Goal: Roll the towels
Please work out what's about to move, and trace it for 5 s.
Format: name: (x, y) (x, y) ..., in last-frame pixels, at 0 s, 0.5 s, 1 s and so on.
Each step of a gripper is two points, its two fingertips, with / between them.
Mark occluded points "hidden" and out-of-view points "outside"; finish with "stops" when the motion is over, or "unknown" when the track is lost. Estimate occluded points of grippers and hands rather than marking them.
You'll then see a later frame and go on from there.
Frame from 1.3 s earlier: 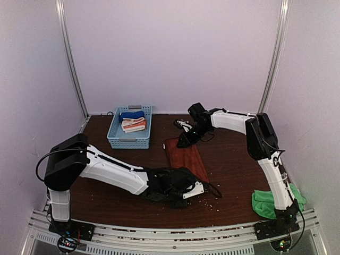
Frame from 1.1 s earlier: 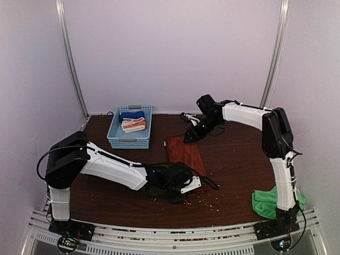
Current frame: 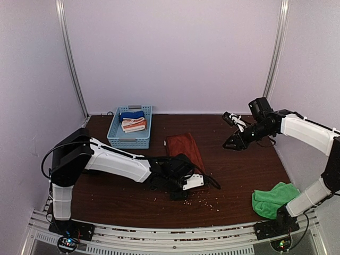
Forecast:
rust red towel: (186, 156) (188, 159) (189, 162) (190, 165) (189, 168) (188, 172) (188, 169) (188, 168) stops
robot's left gripper: (188, 189)/(189, 194) (192, 189)/(192, 189) (191, 191)/(191, 191) (191, 190)/(191, 190) (190, 190)/(190, 190) (158, 172)/(164, 178) (171, 186)/(174, 197) (186, 186)/(187, 195) (184, 189)/(184, 190) stops
robot's right gripper: (224, 146)/(227, 142) (235, 143)/(238, 134) (225, 190)/(223, 179) (201, 196)/(199, 184) (196, 192)/(195, 188) (194, 199)/(194, 198) (194, 194)/(194, 193) (195, 194)/(195, 193) (195, 193)/(195, 193) (202, 178)/(202, 177) (220, 153)/(220, 149)

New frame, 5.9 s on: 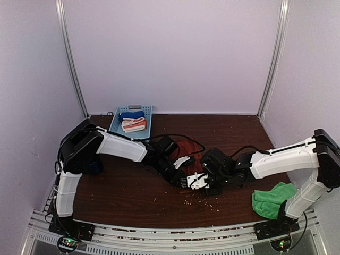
rust red towel: (191, 166) (189, 168) (188, 170) (189, 177) (189, 180) (189, 180) (190, 178) (192, 177) (192, 177) (192, 177) (189, 182)
robot's left gripper: (187, 188)/(187, 188) (187, 187)/(187, 187) (161, 161)/(168, 167) (180, 189)/(182, 196) (192, 197)/(193, 210) (192, 202)/(192, 203) (188, 200)/(188, 201) (192, 200)/(193, 200) (192, 200)/(192, 200) (191, 200)/(193, 201) (167, 176)/(174, 182)
robot's right gripper: (200, 190)/(199, 181) (196, 190)/(195, 183) (194, 201)/(194, 199) (199, 203)/(199, 203) (200, 202)/(200, 202) (201, 197)/(200, 197) (216, 151)/(217, 147) (221, 180)/(219, 171) (203, 203)/(201, 189) (199, 200)/(198, 195) (194, 205)/(193, 203)

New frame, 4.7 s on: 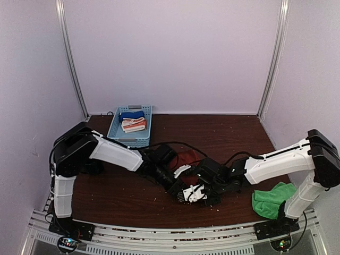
rust red towel: (191, 177) (189, 184) (189, 186) (189, 186) (190, 185) (192, 185) (192, 184) (192, 184) (192, 184) (190, 185) (186, 189)
robot's left gripper: (187, 196)/(190, 199) (152, 165)/(159, 172) (183, 191)/(185, 206) (185, 201)/(185, 211) (186, 205)/(186, 207) (190, 203)/(190, 204) (189, 202)/(190, 203) (189, 202)/(189, 203) (188, 202)/(189, 203) (174, 194)/(178, 199) (150, 167)/(157, 175)
robot's right gripper: (197, 199)/(196, 197) (196, 206)/(196, 205) (196, 207)/(196, 206) (196, 206)/(196, 206) (199, 196)/(198, 194) (229, 127)/(241, 112) (221, 181)/(218, 163) (207, 208)/(202, 192) (200, 203)/(198, 195) (194, 203)/(193, 198) (193, 208)/(192, 205)

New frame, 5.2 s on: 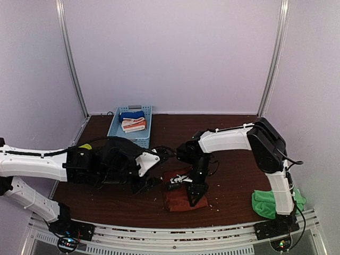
rust red towel: (184, 190) (184, 191) (184, 191) (185, 190) (186, 187) (187, 189) (188, 190) (188, 190) (185, 189) (185, 197) (185, 200)
robot's left gripper: (155, 167)/(161, 181) (176, 195)/(177, 210) (181, 201)/(181, 210) (183, 205)/(183, 208) (183, 200)/(183, 202) (187, 201)/(187, 202) (187, 201)/(187, 202) (187, 201)/(187, 202) (179, 197)/(182, 202) (155, 164)/(163, 175) (173, 187)/(178, 203)
robot's right gripper: (193, 205)/(192, 204) (192, 205)/(192, 204) (192, 205)/(192, 204) (195, 202)/(194, 200) (211, 147)/(214, 135) (220, 173)/(218, 155) (204, 200)/(201, 185) (198, 204)/(194, 193) (190, 199)/(189, 194) (191, 211)/(190, 208) (189, 205)/(188, 204)

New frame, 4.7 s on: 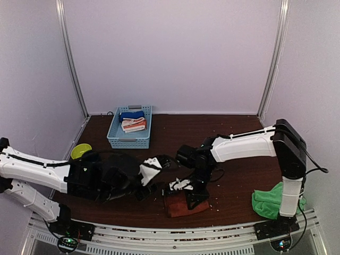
rust red towel: (185, 201) (185, 200) (185, 200) (187, 197) (190, 193) (190, 191) (190, 190) (189, 189) (188, 191) (188, 194) (187, 194)
robot's left gripper: (156, 168)/(164, 181) (180, 196)/(182, 212) (178, 200)/(179, 212) (181, 204)/(181, 208) (184, 199)/(184, 202) (185, 195)/(186, 197) (185, 195)/(186, 197) (185, 195)/(186, 197) (167, 178)/(174, 185) (146, 145)/(162, 163) (182, 177)/(187, 198)
robot's right gripper: (190, 208)/(189, 206) (189, 205)/(188, 204) (189, 205)/(189, 204) (190, 201)/(190, 197) (210, 131)/(214, 124) (216, 167)/(215, 156) (205, 201)/(202, 186) (196, 196)/(194, 189) (193, 199)/(191, 195) (193, 198)/(192, 196) (192, 196)/(192, 195)

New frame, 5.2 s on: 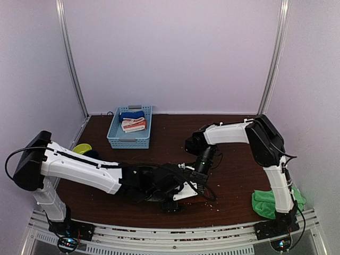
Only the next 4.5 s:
rust red towel: (186, 194) (186, 194) (189, 191) (191, 189) (192, 188) (192, 188) (191, 187) (188, 186) (184, 184) (182, 183)
robot's left gripper: (182, 185)/(184, 205) (186, 191)/(187, 204) (187, 193)/(188, 200) (189, 190)/(191, 194) (189, 189)/(190, 191) (189, 189)/(190, 191) (188, 189)/(190, 191) (188, 189)/(189, 191) (159, 175)/(164, 183) (142, 145)/(149, 159)
robot's right gripper: (192, 196)/(192, 195) (192, 196)/(192, 195) (195, 186)/(195, 182) (230, 123)/(228, 109) (221, 194)/(216, 181) (207, 195)/(205, 181) (204, 193)/(202, 178) (200, 193)/(197, 182) (193, 187)/(191, 181) (191, 185)/(190, 181)

